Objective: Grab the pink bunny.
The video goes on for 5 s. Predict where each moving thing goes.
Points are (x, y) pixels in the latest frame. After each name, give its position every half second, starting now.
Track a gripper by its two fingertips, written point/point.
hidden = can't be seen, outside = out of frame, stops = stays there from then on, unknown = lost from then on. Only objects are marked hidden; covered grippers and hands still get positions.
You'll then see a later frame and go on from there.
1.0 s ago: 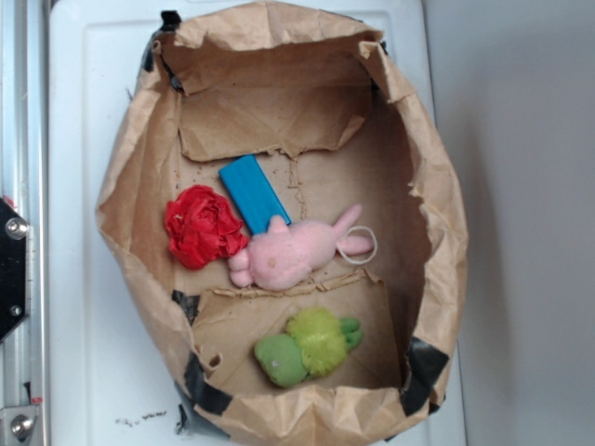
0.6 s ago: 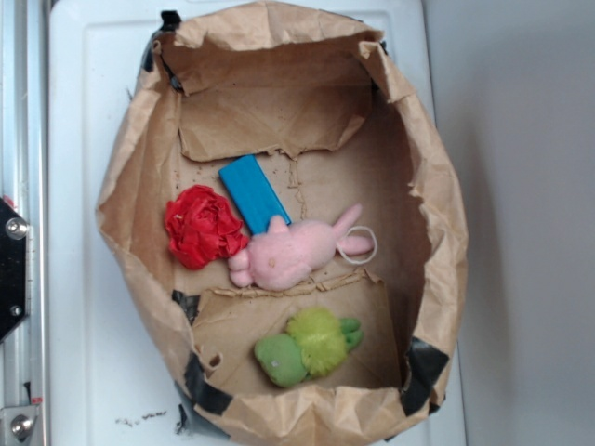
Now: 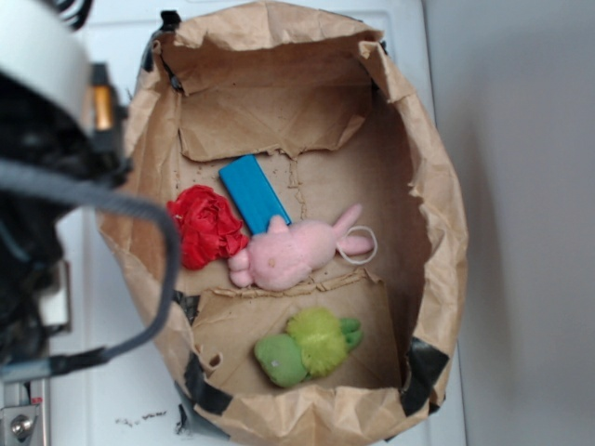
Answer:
black robot gripper: (60, 321)/(60, 195) (169, 284)/(171, 164) (260, 293)/(266, 177) (285, 314)/(291, 197) (300, 329)/(308, 211) (301, 332)/(311, 214) (302, 322)/(318, 209) (310, 301)/(337, 197) (311, 302)/(355, 209) (306, 304)/(346, 213) (305, 303)/(334, 211)

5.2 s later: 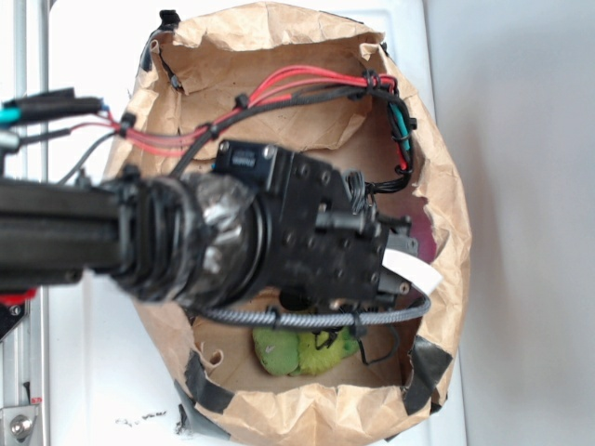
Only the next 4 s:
pink plush bunny: hidden hidden (271, 239) (267, 235) (262, 231) (261, 231) (263, 243) (282, 257) (299, 260)
black robot gripper: (305, 302)/(329, 209) (300, 287)/(317, 191) (283, 289)/(296, 186) (267, 283)/(284, 185) (255, 273)/(271, 191) (255, 260)/(268, 207) (254, 271)/(267, 220) (269, 291)/(278, 232) (284, 297)/(290, 234)

